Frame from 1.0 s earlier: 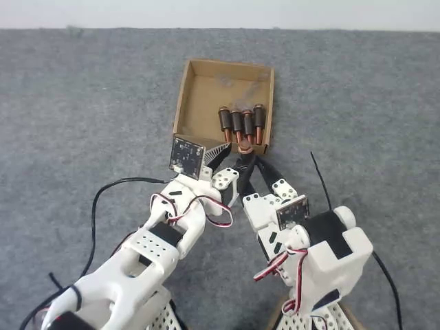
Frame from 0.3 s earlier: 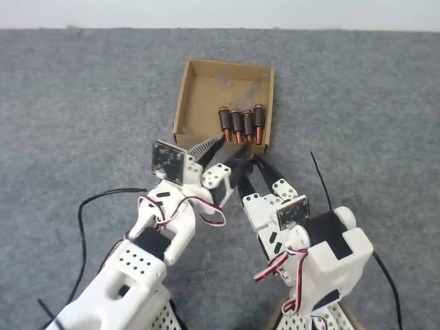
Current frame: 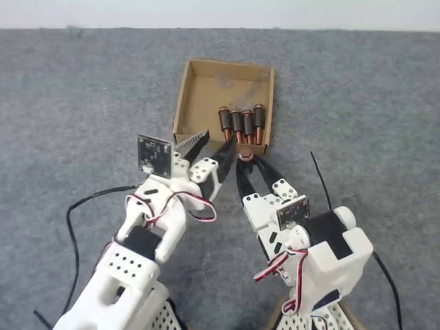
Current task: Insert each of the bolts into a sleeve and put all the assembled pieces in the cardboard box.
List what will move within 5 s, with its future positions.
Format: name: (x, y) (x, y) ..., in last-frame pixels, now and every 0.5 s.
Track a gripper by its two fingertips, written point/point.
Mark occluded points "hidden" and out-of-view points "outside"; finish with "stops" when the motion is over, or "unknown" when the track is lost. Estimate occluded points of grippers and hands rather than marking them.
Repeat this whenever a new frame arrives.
copper bolt: (245, 157) (248, 157) (251, 157) (251, 157) (251, 157) (255, 152) (256, 144) (233, 122) (211, 100) (210, 106) (212, 114)
black sleeve: (246, 160) (249, 160) (251, 159) (251, 159) (251, 159) (255, 155) (256, 146) (233, 124) (211, 102) hidden hidden
left gripper: (209, 130)/(235, 135) (169, 138)/(196, 138) (140, 151)/(167, 148) (124, 166)/(154, 163) (109, 166)/(138, 160) (114, 173)/(131, 169) (125, 183)/(129, 183) (126, 186)/(130, 185) stops
right gripper: (240, 160)/(253, 157) (243, 159)/(256, 156) (245, 158)/(258, 155) (245, 158)/(258, 155) (245, 158)/(258, 155) (248, 153)/(262, 151) (249, 145)/(264, 142) (228, 123)/(241, 120) (206, 102)/(217, 98) (205, 106)/(218, 103) (206, 112)/(219, 109)

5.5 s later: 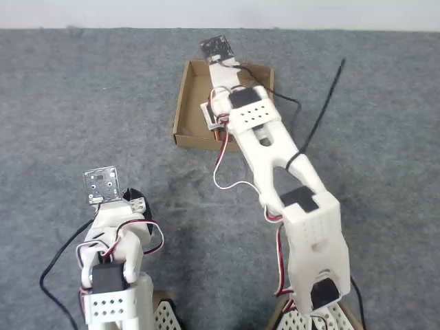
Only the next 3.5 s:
left gripper: (127, 188)/(131, 188) (127, 188)/(131, 188) (127, 188)/(131, 188) (127, 188)/(131, 188) (127, 188)/(131, 188) (127, 189)/(131, 189) (127, 191)/(131, 191) (129, 204)/(133, 203)
right gripper: (208, 119)/(221, 116) (236, 114)/(249, 111) (285, 141)/(300, 139) (303, 186)/(316, 185) (307, 191)/(314, 190) (317, 197)/(324, 197) (320, 220)/(326, 220) (321, 226)/(325, 226)

